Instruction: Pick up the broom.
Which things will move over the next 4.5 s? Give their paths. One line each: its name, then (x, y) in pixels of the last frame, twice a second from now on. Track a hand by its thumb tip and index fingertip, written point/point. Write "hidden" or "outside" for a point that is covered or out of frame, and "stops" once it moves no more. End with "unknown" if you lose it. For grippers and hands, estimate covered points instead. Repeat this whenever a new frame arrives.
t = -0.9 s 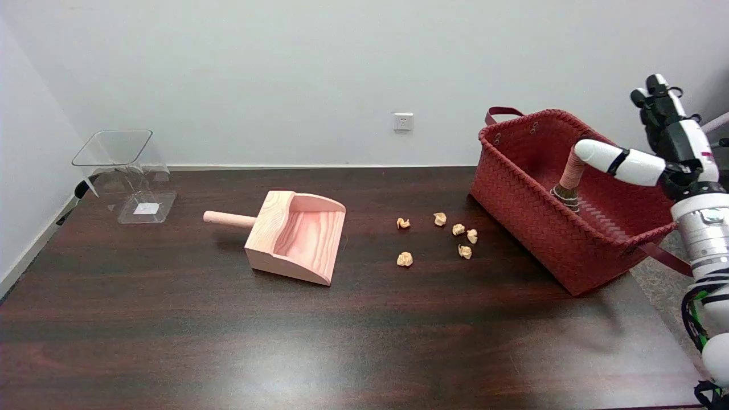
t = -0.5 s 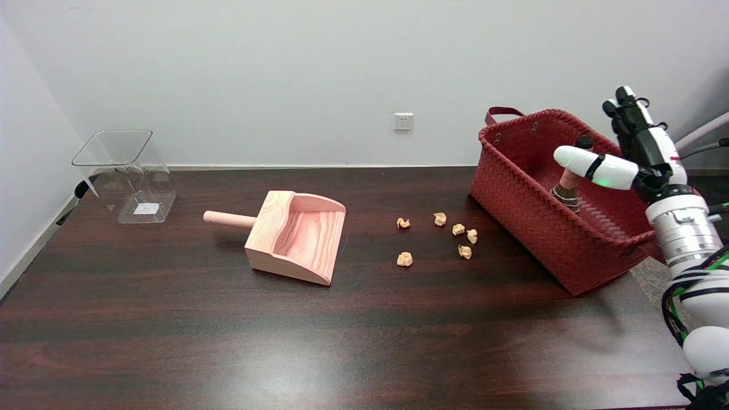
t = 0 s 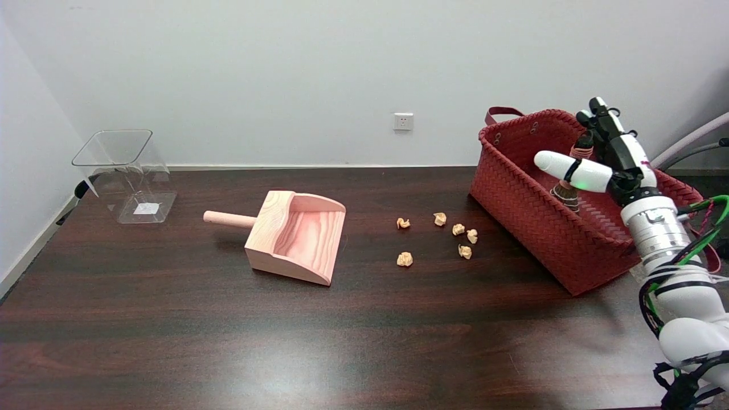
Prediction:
small broom with pink handle and brown bristles: (564, 202) (569, 204) (574, 206) (581, 206) (592, 202) (603, 197) (612, 174) (621, 151) (604, 123) (547, 116)
white and black robot hand: (538, 158)/(581, 116) (537, 156)/(574, 128) (536, 154)/(568, 139) (539, 150)/(565, 146) (555, 138)/(579, 137) (572, 125)/(592, 129) (584, 91)/(603, 97) (596, 57)/(613, 66) (569, 19)/(590, 30) (497, 28)/(514, 42)

